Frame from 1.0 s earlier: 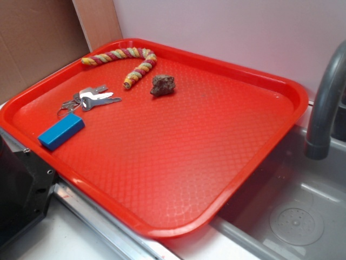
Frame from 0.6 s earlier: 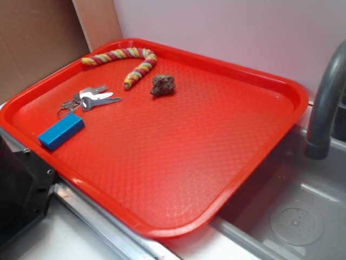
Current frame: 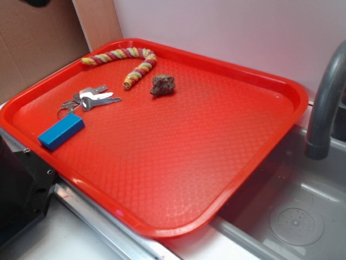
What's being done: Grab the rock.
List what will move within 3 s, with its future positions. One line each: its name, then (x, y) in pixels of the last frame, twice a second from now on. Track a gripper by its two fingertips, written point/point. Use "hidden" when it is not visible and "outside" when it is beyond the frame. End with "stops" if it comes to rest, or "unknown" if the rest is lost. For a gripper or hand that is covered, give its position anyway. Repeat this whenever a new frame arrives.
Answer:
brown rock: (163, 86) (163, 86) (163, 86) (163, 86) (163, 86) (158, 85) (139, 77)
robot's right gripper: outside (90, 7)/(106, 20) (138, 44)/(150, 62) (160, 75)/(171, 95) (172, 81)/(179, 97) (166, 83)/(173, 96) (131, 54)/(145, 63)

